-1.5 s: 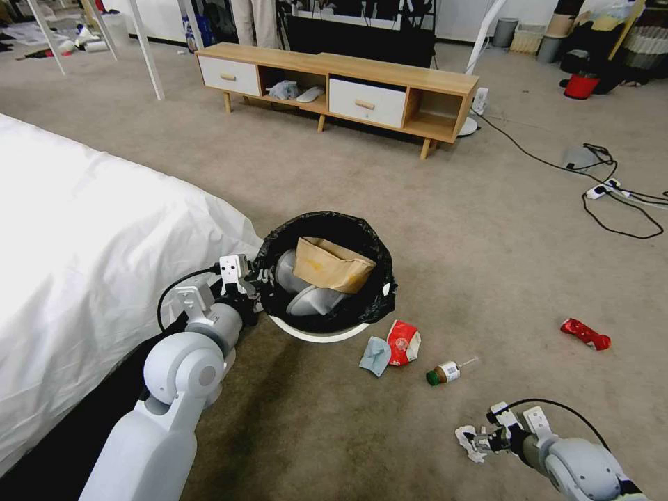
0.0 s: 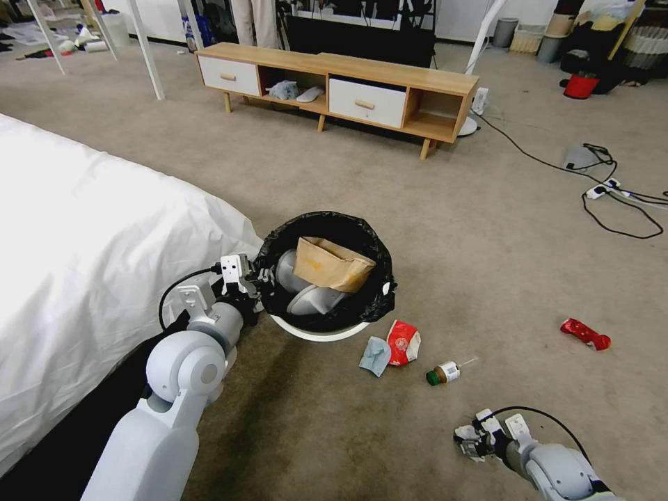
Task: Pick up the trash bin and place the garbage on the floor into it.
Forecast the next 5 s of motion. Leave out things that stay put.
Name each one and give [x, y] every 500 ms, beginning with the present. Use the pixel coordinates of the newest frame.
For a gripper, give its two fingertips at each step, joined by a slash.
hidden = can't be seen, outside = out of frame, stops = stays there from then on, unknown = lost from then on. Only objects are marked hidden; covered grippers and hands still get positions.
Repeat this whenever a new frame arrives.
white trash bin with black liner: [326, 276] [326, 275] [327, 274] [329, 282] [333, 292] [336, 303] [350, 310] [366, 316] [389, 315] [402, 314] [404, 314]
crumpled white tissue: [472, 444] [478, 433] [485, 422] [483, 380] [479, 329] [475, 279] [453, 269] [428, 269] [423, 280] [429, 285] [402, 337]
robot's left gripper: [273, 261]/[274, 261] [273, 261]/[274, 260] [274, 258]/[275, 258] [276, 260]/[277, 260] [275, 267]/[276, 267] [280, 278]/[281, 277] [292, 294]/[293, 294] [316, 298]/[317, 298] [341, 294]/[342, 294] [356, 291]/[357, 291] [354, 293]/[355, 293]
robot's right gripper: [482, 425]/[456, 438] [471, 424]/[464, 428] [474, 414]/[474, 414] [476, 377]/[476, 377] [484, 328]/[484, 328] [483, 267]/[483, 267] [449, 242]/[449, 243] [424, 254]/[424, 254] [418, 267]/[418, 267] [422, 272]/[421, 272] [429, 259]/[417, 277]

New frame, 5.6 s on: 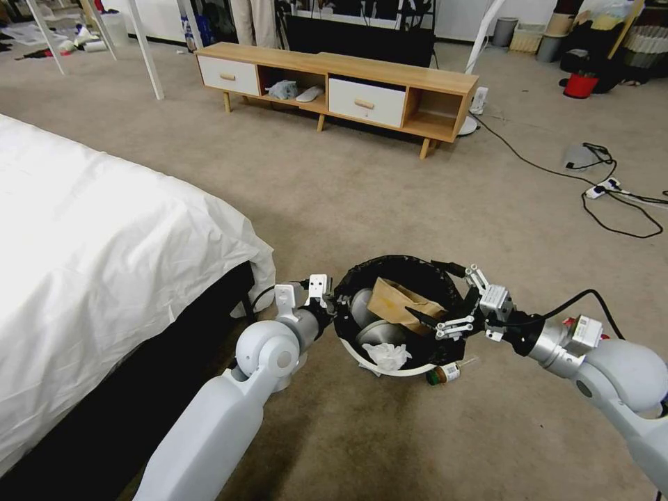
white trash bin with black liner: [400, 315] [387, 302] [373, 289] [360, 277] [358, 275] [355, 273] [354, 272] [357, 273] [360, 273] stops
crumpled white tissue: [387, 356] [375, 345] [364, 334] [352, 323] [350, 321] [348, 319] [347, 319] [350, 320] [353, 320] stops
robot's left gripper: [350, 294]/[351, 294] [332, 286]/[333, 286] [322, 278]/[323, 278] [306, 258]/[307, 258] [301, 253]/[302, 253] [302, 254]/[303, 254] [301, 257]/[302, 257] [305, 259]/[306, 258] [308, 258]/[309, 258] stops
robot's right gripper: [436, 263]/[410, 308] [463, 216]/[426, 261] [512, 178]/[466, 219] [538, 221]/[492, 243] [527, 281]/[487, 301] [519, 305]/[488, 332] [522, 304]/[499, 338] [520, 309]/[504, 347] [500, 303]/[487, 341] [471, 314]/[461, 352] [447, 327]/[443, 364]

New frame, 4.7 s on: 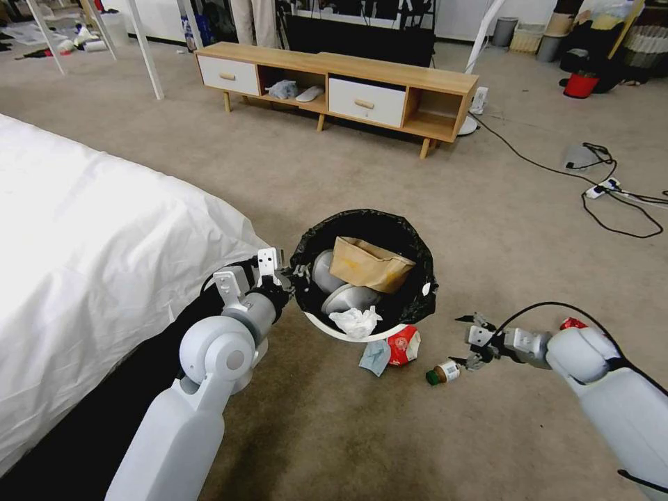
white trash bin with black liner: [363, 274] [361, 278] [360, 279] [359, 280] [358, 281] [357, 282] stops
crumpled white tissue: [356, 321] [355, 325] [354, 325] [353, 326] [352, 327] [351, 328] stops
robot's left gripper: [310, 260]/[311, 260] [309, 262]/[310, 262] [310, 264]/[311, 264] [308, 264]/[309, 264] [307, 266]/[308, 266] stops
robot's right gripper: [459, 320]/[452, 357] [445, 333]/[445, 372] [444, 342]/[449, 381] [447, 355]/[454, 393] [444, 357]/[449, 395] [438, 353]/[444, 390] [443, 364]/[446, 401] [456, 368]/[458, 405] [467, 368]/[468, 405] [467, 358]/[467, 394] [464, 355]/[464, 390]

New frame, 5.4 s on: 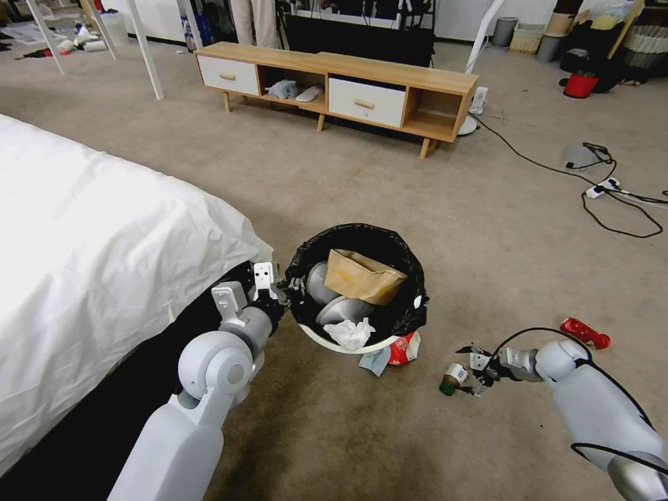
white trash bin with black liner: [356, 288] [356, 290] [355, 291] [355, 292] [354, 292] [353, 290] [350, 290] [348, 290] [351, 292] [362, 292] [379, 288]
crumpled white tissue: [350, 334] [350, 335] [349, 337] [349, 338] [347, 338] [346, 336] [343, 335] [340, 336] [343, 338] [353, 337] [368, 332]
plastic bottle with green cap: [457, 374] [456, 374] [456, 376] [456, 378] [458, 366] [466, 346] [479, 304] [480, 260] [460, 241] [441, 241] [434, 242]
robot's left gripper: [305, 272]/[306, 272] [305, 273]/[306, 273] [305, 275]/[306, 275] [304, 275]/[305, 275] [301, 276]/[302, 276] [303, 274]/[304, 274] [298, 273]/[299, 273] [295, 273]/[296, 273] [297, 276]/[298, 276] [309, 274]/[310, 274] [329, 268]/[330, 268]
robot's right gripper: [458, 352]/[458, 387] [457, 354]/[455, 388] [455, 358]/[453, 392] [452, 370]/[451, 388] [449, 371]/[448, 382] [459, 343]/[456, 354] [477, 296]/[470, 306] [481, 242]/[470, 252] [457, 223]/[446, 236] [437, 229]/[428, 244] [430, 228]/[421, 244]

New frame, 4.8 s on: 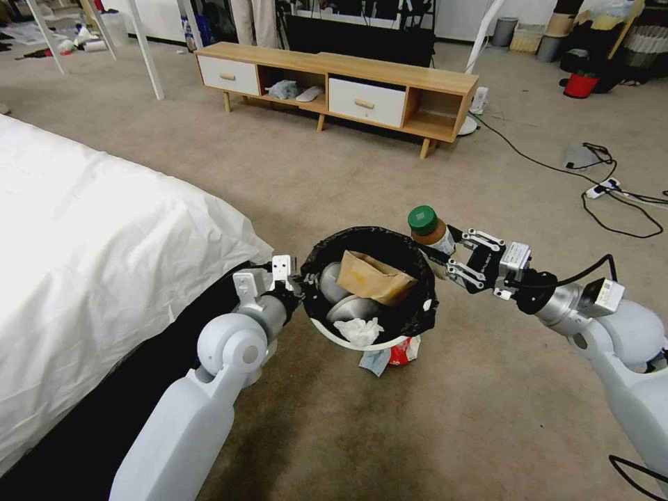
white trash bin with black liner: [368, 288] [395, 289] [399, 289] [404, 289] [406, 290] [401, 290] [392, 289] [380, 290] [367, 292] [351, 296] [348, 308]
crumpled white tissue: [359, 332] [382, 332] [386, 332] [390, 332] [391, 332] [386, 332] [379, 331] [369, 333] [359, 334] [347, 334] [345, 338]
plastic bottle with green cap: [433, 241] [434, 244] [416, 257] [398, 270] [377, 288] [359, 304] [349, 305] [339, 308] [328, 311] [313, 314] [311, 321]
robot's left gripper: [319, 270]/[320, 270] [345, 269]/[346, 269] [353, 267]/[354, 267] [356, 268]/[357, 268] [354, 269]/[355, 269] [351, 271]/[352, 271] [340, 269]/[341, 269] [329, 272]/[330, 272] [315, 280]/[316, 280] [298, 285]/[299, 284] [293, 296]/[294, 296]
robot's right gripper: [430, 228]/[421, 244] [431, 231]/[422, 247] [429, 233]/[421, 248] [433, 226]/[416, 256] [442, 220]/[414, 267] [448, 210]/[417, 256] [500, 160]/[451, 192] [531, 156]/[476, 169] [544, 157]/[489, 166] [552, 166]/[496, 173] [553, 175]/[497, 180]

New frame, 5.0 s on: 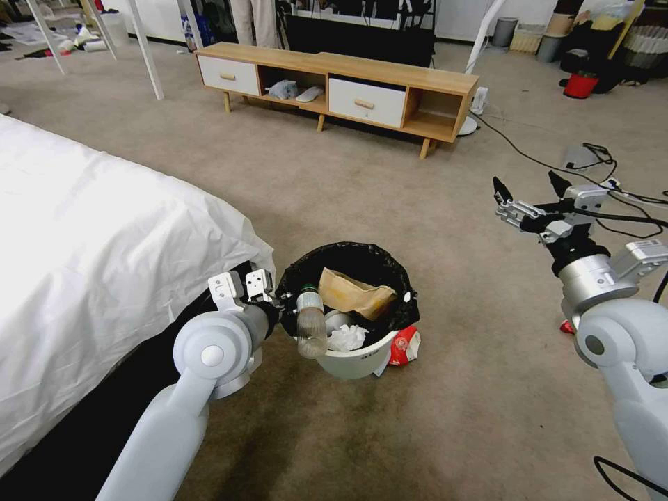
white trash bin with black liner: [348, 308] [347, 310] [345, 304] [344, 299] [343, 292] [341, 285] stops
crumpled white tissue: [345, 338] [345, 337] [344, 333] [343, 329] [342, 322] [340, 315] stops
plastic bottle with green cap: [311, 321] [310, 321] [309, 317] [309, 312] [308, 306] [306, 299] stops
robot's left gripper: [293, 296]/[294, 296] [291, 300]/[292, 299] [290, 294]/[291, 294] [290, 289]/[291, 289] [290, 279]/[291, 278] [287, 275]/[288, 275] stops
robot's right gripper: [553, 175]/[497, 180] [550, 180]/[495, 183] [559, 190]/[504, 191] [560, 196]/[504, 198] [556, 195]/[501, 198] [555, 196]/[500, 199] stops

